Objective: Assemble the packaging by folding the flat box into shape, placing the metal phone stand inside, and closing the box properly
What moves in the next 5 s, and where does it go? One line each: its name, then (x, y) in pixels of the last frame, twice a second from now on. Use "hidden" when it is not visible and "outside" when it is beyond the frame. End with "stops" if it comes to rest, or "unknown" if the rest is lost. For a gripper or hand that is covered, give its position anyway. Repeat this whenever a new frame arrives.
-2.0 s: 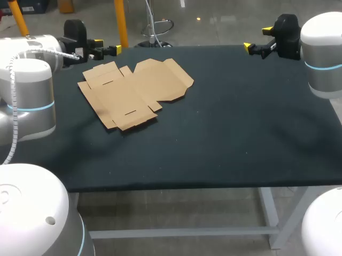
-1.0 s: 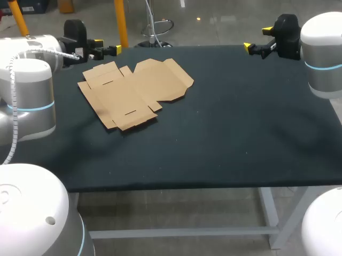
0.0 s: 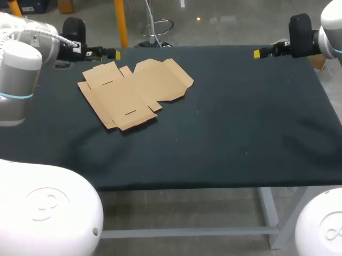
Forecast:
robot's left gripper: (106, 57) (105, 60) (105, 60) (107, 66) (103, 72) (97, 75) (90, 77) (90, 76) (88, 75) (83, 79) (79, 82)
robot's right gripper: (267, 54) (270, 58) (270, 58) (267, 64) (252, 75) (239, 83) (236, 83) (215, 90) (190, 104) (172, 110) (162, 116)

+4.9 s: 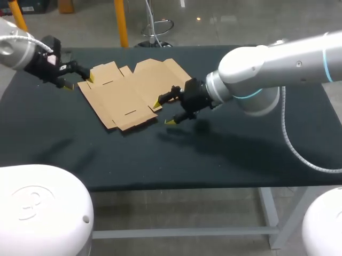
flat brown cardboard box: (132, 92) (132, 92) (131, 92) (131, 92) (135, 97) (144, 103) (151, 106) (158, 108) stops
robot's left gripper: (79, 82) (77, 84) (74, 86) (72, 87) (76, 86) (82, 86) (89, 88) (97, 92) (97, 88) stops
robot's right gripper: (164, 114) (158, 121) (152, 120) (149, 117) (159, 120) (176, 122) (192, 122) (200, 120) (192, 126) (191, 136) (191, 140)

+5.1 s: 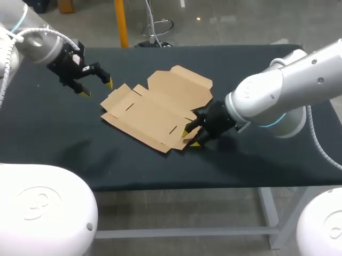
flat brown cardboard box: (160, 109) (154, 111) (154, 116) (155, 119) (159, 120) (159, 120) (159, 120) (160, 120) (164, 122) stops
robot's right gripper: (190, 140) (186, 140) (194, 139) (202, 135) (209, 134) (207, 134) (210, 138) (208, 140) (215, 137) (216, 134) (216, 133)

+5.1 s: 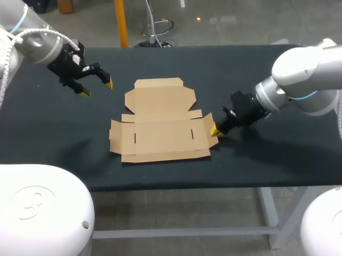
robot's left gripper: (97, 88) (97, 88) (97, 88) (96, 90) (93, 97) (96, 96) (97, 96) (98, 99) (105, 105) (110, 108) (111, 113)
robot's right gripper: (216, 133) (216, 135) (222, 123) (237, 103) (235, 93) (229, 95) (230, 94) (223, 100) (219, 103) (215, 105) (210, 109)

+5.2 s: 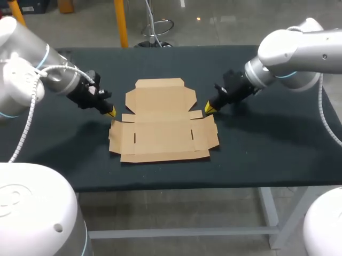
robot's left gripper: (112, 113) (113, 114) (116, 114) (118, 115) (120, 116) (121, 116) (123, 114) (125, 114) (126, 113) (129, 112) (132, 112)
robot's right gripper: (209, 110) (208, 111) (208, 112) (207, 112) (202, 112) (200, 111) (199, 111) (198, 109) (197, 109) (195, 109) (192, 108)

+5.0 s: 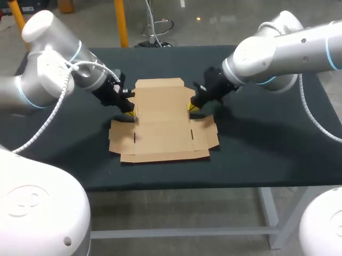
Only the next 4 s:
robot's left gripper: (132, 112) (135, 113) (137, 114) (139, 117) (138, 115) (132, 113) (124, 111) (111, 116) (107, 131)
robot's right gripper: (192, 108) (189, 109) (187, 112) (186, 115) (185, 113) (197, 111) (207, 110) (216, 110) (226, 123)

